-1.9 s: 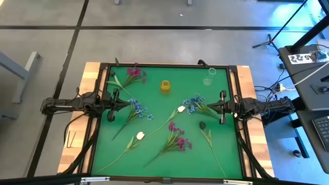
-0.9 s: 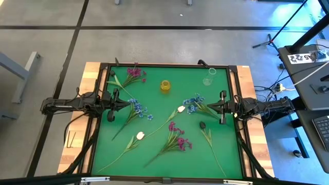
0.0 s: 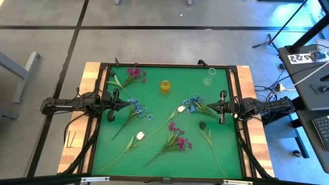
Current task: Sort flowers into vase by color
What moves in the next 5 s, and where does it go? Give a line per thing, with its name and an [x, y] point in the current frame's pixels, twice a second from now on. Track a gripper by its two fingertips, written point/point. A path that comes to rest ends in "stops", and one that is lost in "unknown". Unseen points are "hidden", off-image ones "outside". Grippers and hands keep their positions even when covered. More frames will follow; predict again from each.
robot's right gripper: [207, 106]/[207, 106] [207, 106]/[207, 106] [222, 101]/[222, 101] [212, 96]/[212, 95] [210, 96]/[210, 96] [208, 100]/[209, 97] [201, 105]/[203, 99] [201, 111]/[203, 105] [210, 113]/[213, 108] [211, 115]/[215, 111] [211, 116]/[214, 112]

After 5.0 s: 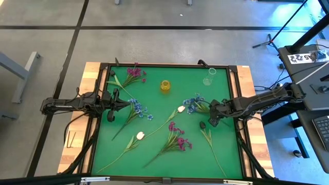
blue flower bunch: [199, 106] [199, 106] [198, 105] [198, 104] [197, 102] [198, 94] [198, 85] [199, 76] [188, 71] [174, 67] [173, 64]
robot's right gripper: [211, 116]/[214, 112] [209, 112]/[213, 109] [207, 113]/[211, 109] [208, 113]/[210, 111] [208, 110]/[208, 110] [206, 105]/[207, 104] [198, 94]/[199, 93] [194, 83]/[194, 82] [180, 80]/[180, 79] [170, 73]/[170, 73] [168, 71]/[168, 70]

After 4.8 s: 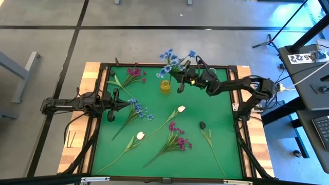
blue flower bunch: [174, 65] [171, 63] [163, 64] [163, 64] [162, 72] [161, 73] [158, 76] [156, 75] [154, 75] stops
robot's right gripper: [169, 71]/[169, 70] [166, 70]/[166, 69] [162, 70]/[162, 70] [162, 71]/[162, 70] [161, 75]/[163, 70] [164, 77]/[167, 70] [172, 80]/[175, 73] [179, 81]/[182, 74] [178, 91]/[180, 83] [183, 101]/[185, 92] [189, 102]/[191, 93]

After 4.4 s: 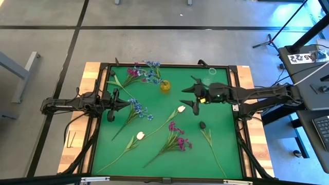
robot's left gripper: [129, 104]/[129, 104] [130, 103]/[130, 103] [129, 97]/[129, 97] [129, 94]/[129, 95] [129, 93]/[130, 95] [129, 93]/[131, 96] [132, 101]/[133, 103] [133, 98]/[135, 101] [129, 112]/[130, 115] [127, 113]/[130, 119] [129, 115]/[133, 121]
robot's right gripper: [181, 101]/[182, 92] [189, 102]/[190, 93] [191, 96]/[193, 87] [191, 88]/[194, 79] [191, 89]/[193, 80] [190, 89]/[193, 80] stops

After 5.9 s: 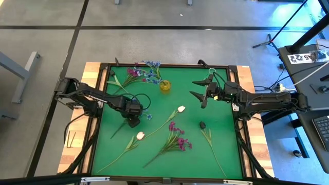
blue flower bunch: [134, 114] [133, 112] [135, 108] [141, 102] [146, 95] [148, 89] [143, 87] [136, 84] [131, 83] [141, 79] [152, 75]
robot's left gripper: [129, 114]/[132, 119] [130, 116]/[130, 116] [133, 113]/[133, 114] [139, 109]/[139, 109] [146, 103]/[147, 104] [150, 99]/[150, 100] [142, 96]/[142, 97] [139, 94]/[139, 94] [132, 93]/[132, 94] [144, 88]/[144, 89] [160, 86]/[160, 86]
robot's right gripper: [190, 91]/[192, 83] [190, 91]/[192, 82] [190, 90]/[193, 81] [190, 90]/[193, 82] [191, 91]/[192, 82] [185, 93]/[185, 83] [183, 93]/[183, 84] [183, 93]/[183, 84] [183, 93]/[183, 83] [181, 91]/[181, 81] [169, 92]/[168, 82]

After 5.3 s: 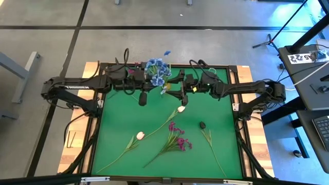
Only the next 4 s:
blue flower bunch: [158, 72] [162, 73] [164, 74] [168, 72] [170, 65] [173, 60] [176, 62] stops
robot's left gripper: [164, 83]/[164, 83] [168, 84]/[168, 84] [169, 84]/[169, 84] [168, 80]/[169, 83] [157, 74]/[158, 81] [147, 75]/[149, 81] [141, 74]/[143, 80] [142, 78]/[144, 84] [141, 79]/[143, 84]
robot's right gripper: [166, 91]/[165, 82] [166, 92]/[165, 82] [165, 89]/[165, 86] [165, 88]/[165, 87] [166, 79]/[166, 79] [169, 75]/[169, 74] [172, 75]/[172, 75] [173, 77]/[173, 77] [170, 77]/[171, 77]

